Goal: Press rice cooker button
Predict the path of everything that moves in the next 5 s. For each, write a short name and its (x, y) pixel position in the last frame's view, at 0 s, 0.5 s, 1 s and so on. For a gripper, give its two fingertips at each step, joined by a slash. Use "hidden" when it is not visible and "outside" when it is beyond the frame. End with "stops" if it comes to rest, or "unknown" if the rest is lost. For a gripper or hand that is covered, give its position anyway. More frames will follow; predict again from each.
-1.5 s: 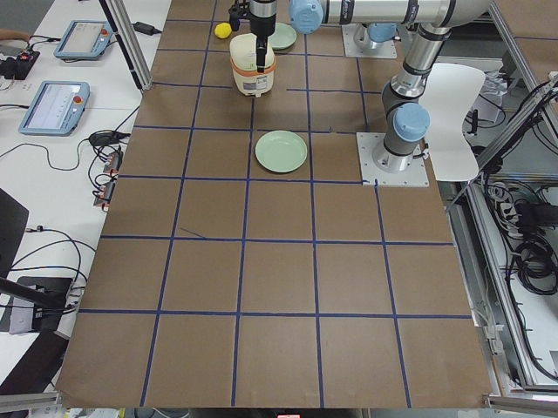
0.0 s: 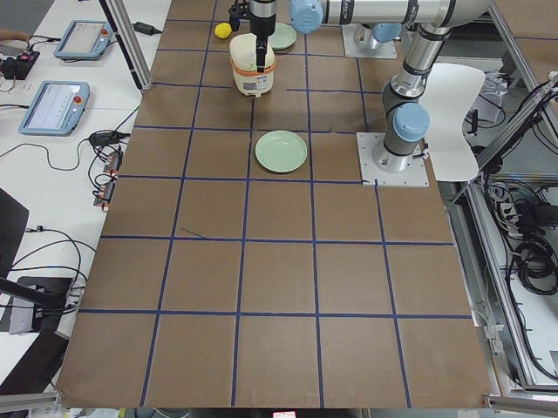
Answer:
left gripper: (244, 24)/(247, 24) (244, 26)/(247, 26) (244, 28)/(247, 28) (244, 32)/(247, 32) (245, 36)/(248, 36) (245, 35)/(247, 35) (244, 33)/(247, 33) (244, 30)/(247, 30) (244, 28)/(247, 28) (244, 26)/(247, 26) (244, 24)/(247, 24)

